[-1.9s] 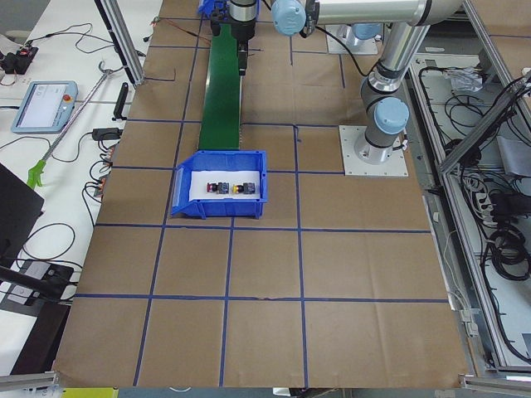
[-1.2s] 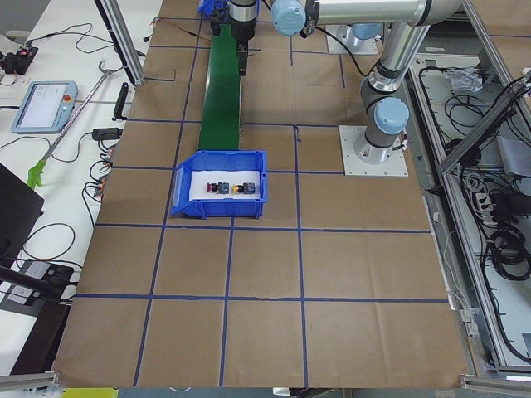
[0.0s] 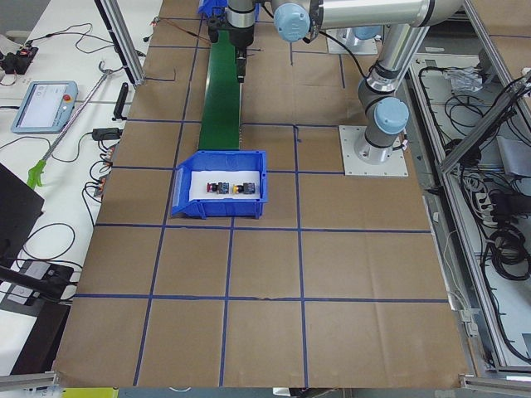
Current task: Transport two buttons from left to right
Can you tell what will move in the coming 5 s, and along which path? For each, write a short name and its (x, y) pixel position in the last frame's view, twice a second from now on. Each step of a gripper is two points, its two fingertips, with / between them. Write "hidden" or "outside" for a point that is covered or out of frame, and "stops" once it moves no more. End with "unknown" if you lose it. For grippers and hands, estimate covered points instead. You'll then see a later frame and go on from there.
yellow push button: (244, 188) (244, 188) (244, 188) (244, 188) (244, 188) (244, 188) (244, 188) (243, 188) (241, 185) (229, 169) (218, 153)
robot's left gripper: (241, 82)/(240, 64) (241, 127)/(240, 106) (240, 160)/(240, 137) (235, 175)/(235, 153) (237, 184)/(238, 163) (244, 189)/(244, 169) (248, 195)/(247, 175) (248, 195)/(247, 177) (247, 192)/(246, 183) (241, 183)/(241, 174) (231, 168)/(231, 158)

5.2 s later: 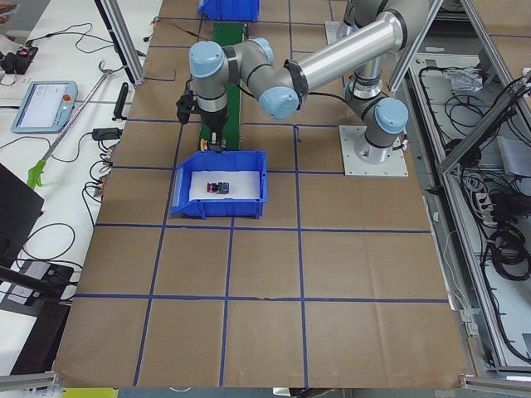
yellow push button: (212, 145) (209, 115) (212, 115) (217, 124) (219, 124) (219, 122) (220, 119) (220, 115) (221, 111) (221, 107) (221, 104)
robot's left gripper: (220, 153)/(221, 143) (211, 118)/(212, 110) (219, 122)/(220, 114) (223, 131)/(223, 123) (221, 133)/(223, 120) (217, 119)/(219, 101) (228, 95)/(230, 77) (228, 98)/(230, 80) (228, 128)/(230, 108) (225, 169)/(226, 147) (226, 187)/(227, 165)

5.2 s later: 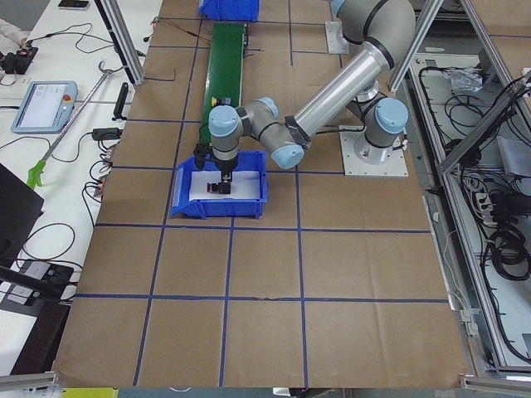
yellow push button: (222, 102) (222, 98) (222, 94) (222, 90) (222, 87) hidden hidden hidden hidden hidden hidden
red push button: (218, 188) (218, 188) (218, 188) (218, 188) (218, 188) (216, 181) (212, 167) (209, 154) (211, 129) (214, 113) (215, 122)
robot's left gripper: (228, 192)/(229, 171) (228, 198)/(229, 178) (223, 196)/(225, 176) (220, 196)/(221, 177) (219, 193)/(220, 182) (216, 190)/(216, 182) (211, 178)/(212, 169) (210, 162)/(211, 153) (211, 130)/(211, 122) (218, 116)/(218, 109) (218, 128)/(218, 121)

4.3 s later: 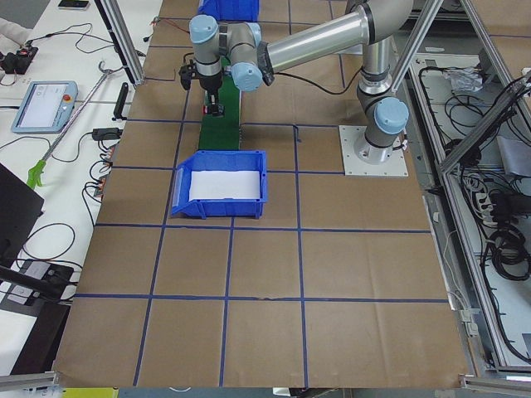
red push button: (214, 109) (215, 119) (216, 127) (218, 130) (219, 128) (220, 124) (220, 120) (220, 117) (220, 113) (221, 109) (221, 105)
robot's left gripper: (217, 115)/(216, 108) (218, 125)/(218, 118) (219, 133)/(218, 126) (223, 134)/(221, 127) (218, 132)/(215, 118) (220, 105)/(217, 88) (242, 79)/(240, 62) stops
robot's right gripper: outside outside outside outside outside outside outside outside (233, 8)/outside (225, 19)/(228, 8) (222, 29)/(226, 18)

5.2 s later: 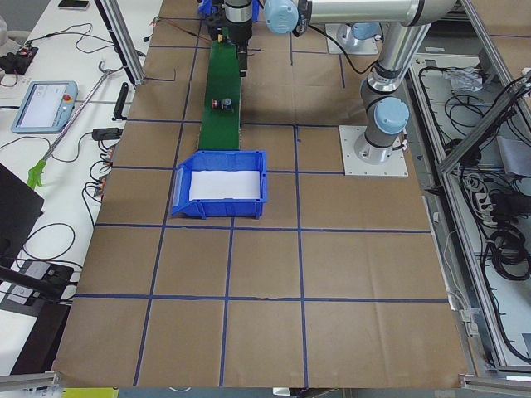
red push button: (222, 104) (222, 100) (222, 96) (222, 93) (222, 89) (223, 86) (223, 82) (223, 79) (223, 76) (224, 72) (224, 69)
robot's right gripper: (221, 33)/(225, 23) (226, 40)/(229, 30) (230, 40)/(231, 34) (229, 17)/(230, 12) outside outside outside (248, 2)/outside (250, 6)/(250, 3) (247, 2)/outside outside

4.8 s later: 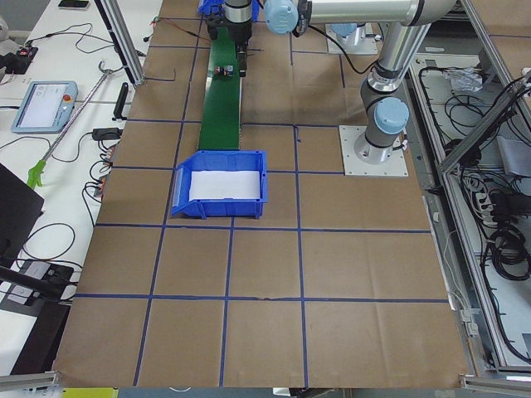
red push button: (224, 70) (224, 67) (224, 64) (224, 60) (225, 57) (225, 54) (226, 51) (226, 48) (226, 45) (227, 42) (227, 41)
robot's right gripper: outside outside outside outside outside outside (233, 3)/outside (232, 8)/outside (231, 10)/outside (227, 16)/(233, 6) (223, 28)/(229, 19)

